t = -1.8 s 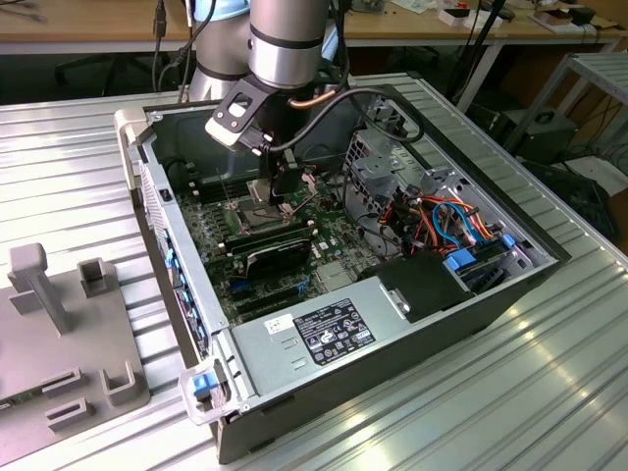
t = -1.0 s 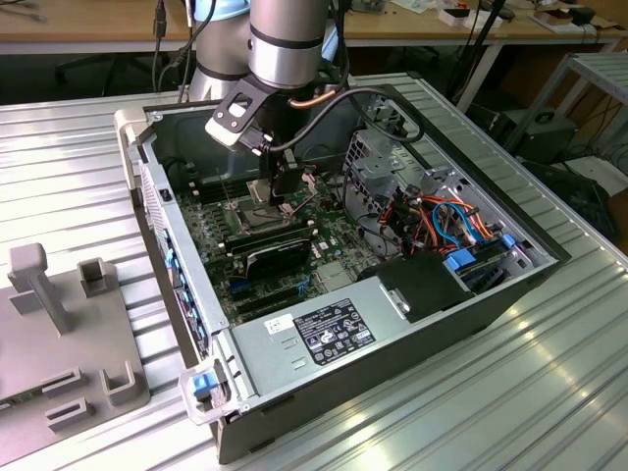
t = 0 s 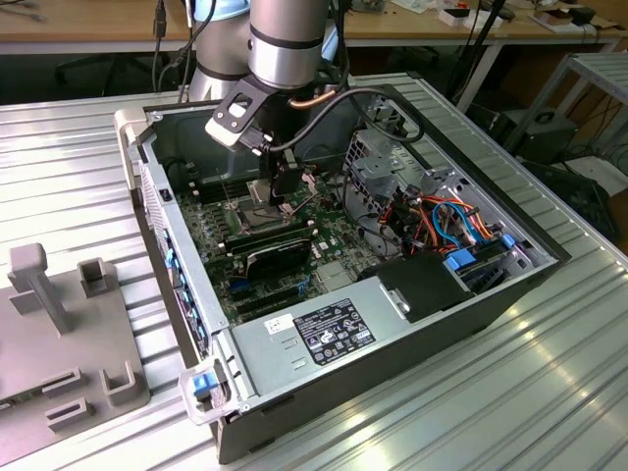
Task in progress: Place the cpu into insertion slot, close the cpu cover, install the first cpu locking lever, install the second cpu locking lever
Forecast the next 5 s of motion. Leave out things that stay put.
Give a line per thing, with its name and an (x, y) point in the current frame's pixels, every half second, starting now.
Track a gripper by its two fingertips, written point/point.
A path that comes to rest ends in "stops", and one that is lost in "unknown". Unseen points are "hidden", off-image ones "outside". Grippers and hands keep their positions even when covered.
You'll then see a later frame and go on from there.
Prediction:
square silver CPU: (266, 189) (267, 192) (266, 193) (264, 193) (261, 192) (260, 195) (258, 197) (259, 200) stops
gripper: (276, 202)/(267, 180) (278, 203)/(268, 182) (278, 204)/(267, 183) (274, 202)/(263, 182) (272, 202)/(260, 182) (269, 203)/(257, 184) (268, 207)/(257, 188) (268, 210)/(256, 191) stops

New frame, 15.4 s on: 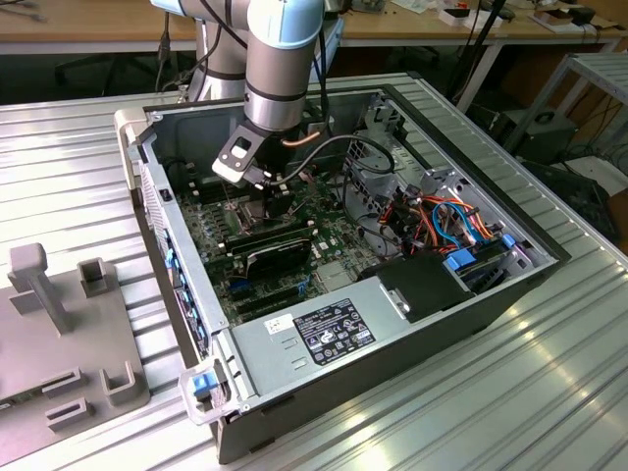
gripper: (268, 221)/(258, 202) (269, 221)/(258, 202) (269, 221)/(258, 202) (269, 221)/(258, 202) (270, 222)/(257, 200) (270, 219)/(257, 197) (265, 205)/(263, 202) stops

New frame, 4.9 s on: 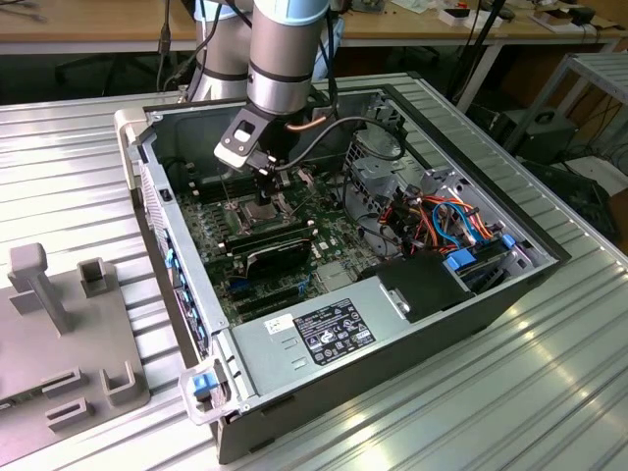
gripper: (264, 201)/(264, 201) (264, 200)/(264, 200) (265, 196)/(265, 196) (265, 193)/(265, 192) (266, 193)/(266, 192) (272, 191)/(272, 191) (276, 190)/(276, 190) (278, 190)/(278, 189) (279, 185)/(279, 184) (280, 179)/(280, 179) (287, 177)/(286, 177)

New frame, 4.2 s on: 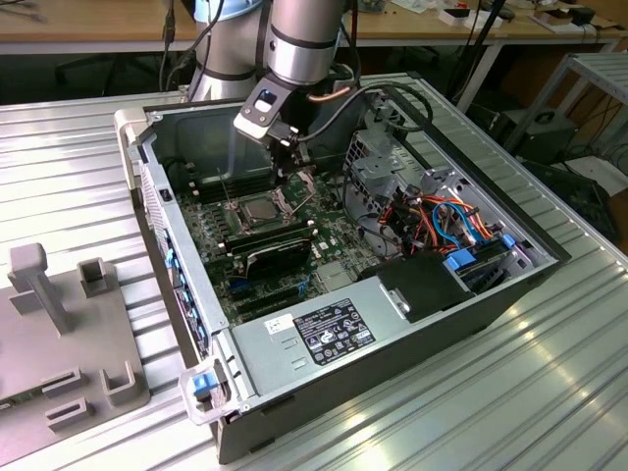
gripper: (280, 182)/(279, 182) (282, 179)/(281, 178) (289, 177)/(289, 177) (295, 175)/(295, 175) (306, 173)/(306, 173) (317, 171)/(317, 171) (320, 174)/(320, 174) (319, 177)/(319, 177) (317, 179)/(316, 178) (313, 179)/(313, 179) (309, 180)/(309, 180)

